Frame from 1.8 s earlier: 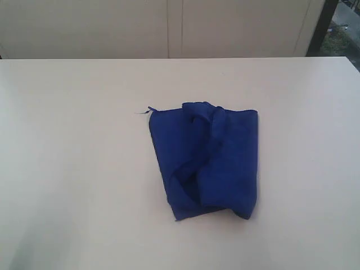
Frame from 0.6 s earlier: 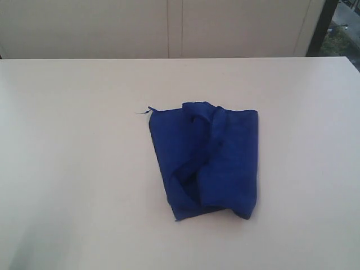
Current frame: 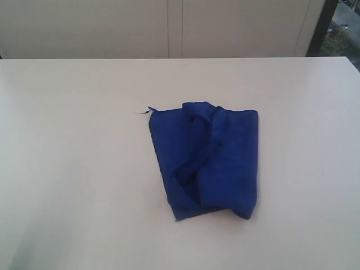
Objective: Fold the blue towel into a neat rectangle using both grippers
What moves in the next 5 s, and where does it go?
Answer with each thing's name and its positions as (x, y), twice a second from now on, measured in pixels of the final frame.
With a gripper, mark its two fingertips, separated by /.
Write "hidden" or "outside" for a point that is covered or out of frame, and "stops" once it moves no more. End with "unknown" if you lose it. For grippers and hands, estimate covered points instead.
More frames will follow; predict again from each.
robot's right gripper: outside outside (337, 93)/(337, 93) (239, 100)/(239, 100) (219, 105)/(219, 105) (212, 99)/(223, 105) (211, 107)/(223, 114) (213, 114)/(226, 120) (214, 108)/(227, 115) (215, 112)/(225, 118) (220, 116)/(220, 116)

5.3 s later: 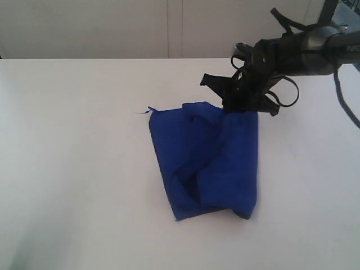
robot's left gripper: outside outside outside outside outside outside outside (108, 117)/(109, 117) (148, 114)/(160, 110) (149, 116)/(161, 112) (157, 119)/(170, 117)
robot's right gripper: (226, 109)/(226, 109) (264, 101)/(264, 101) (261, 100)/(261, 100) (242, 100)/(243, 101) (261, 100)/(261, 100) (261, 102)/(261, 102) (261, 102)/(261, 102) (261, 102)/(261, 102) (261, 100)/(261, 100) (260, 104)/(260, 104) (260, 104)/(260, 104)

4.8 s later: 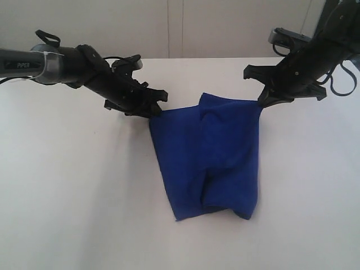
blue towel: (209, 154) (210, 155) (205, 150) (194, 140) (184, 144) (182, 184) (182, 193) (183, 175) (182, 164) stops
robot's left gripper: (152, 117)/(164, 114) (160, 119)/(166, 118) (139, 109)/(141, 110) (94, 80)/(97, 80) (15, 73)/(18, 75) outside (11, 108)/(15, 109) (56, 100)/(59, 100) (53, 95)/(55, 96) (49, 96)/(62, 100) (40, 85)/(65, 96)
robot's right gripper: (260, 104)/(260, 104) (260, 104)/(260, 104) (266, 84)/(266, 84) (306, 59)/(306, 59) outside outside (348, 76)/(348, 76) (311, 91)/(311, 91) (311, 94)/(312, 94) (300, 91)/(320, 91) (305, 96)/(326, 95)

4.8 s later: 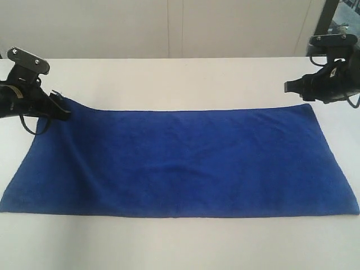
robot's left gripper: (43, 94)/(68, 102) (37, 83)/(62, 96) (32, 105)/(58, 102) (13, 136)/(39, 135) (39, 157)/(41, 157) (34, 197)/(36, 197) (27, 205)/(29, 205) (29, 190)/(31, 190) outside outside outside
robot's right gripper: (301, 95)/(322, 95) (308, 103)/(330, 103) (309, 105)/(331, 105) (320, 121)/(331, 122) (332, 148)/(332, 148) (328, 169)/(328, 169) (328, 168)/(328, 168) (330, 161)/(330, 161) (337, 145)/(337, 145) (317, 150)/(336, 151) (315, 154)/(334, 155)

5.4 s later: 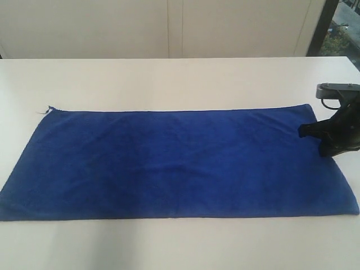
blue towel: (177, 165) (188, 166) (224, 165) (214, 161) (194, 161) (172, 163) (149, 166) (145, 167) (145, 167) (156, 164) (184, 165)
robot's right gripper: (320, 155)/(329, 156) (339, 157)/(340, 157) outside outside (292, 72)/(293, 71) (194, 40)/(195, 40) (79, 141)/(80, 140) (86, 109)/(107, 104) (193, 112)/(193, 112) (211, 125)/(211, 125) (250, 145)/(250, 145)

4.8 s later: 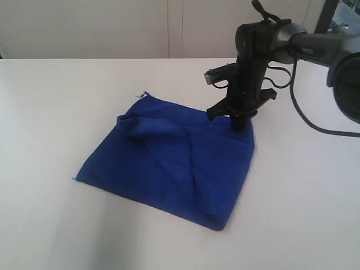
blue towel: (174, 159) (199, 175) (206, 184) (206, 184) (214, 176) (227, 164) (230, 161) (228, 161) (220, 162) (212, 163) (207, 163)
robot's right gripper: (238, 135)/(238, 135) (272, 174)/(272, 174) (257, 132)/(258, 132) (221, 110)/(221, 110) (232, 112)/(232, 112) (264, 109)/(264, 109) (255, 73)/(255, 73) (186, 122)/(186, 122) (169, 154)/(169, 154) (151, 161)/(151, 161) (140, 158)/(140, 158)

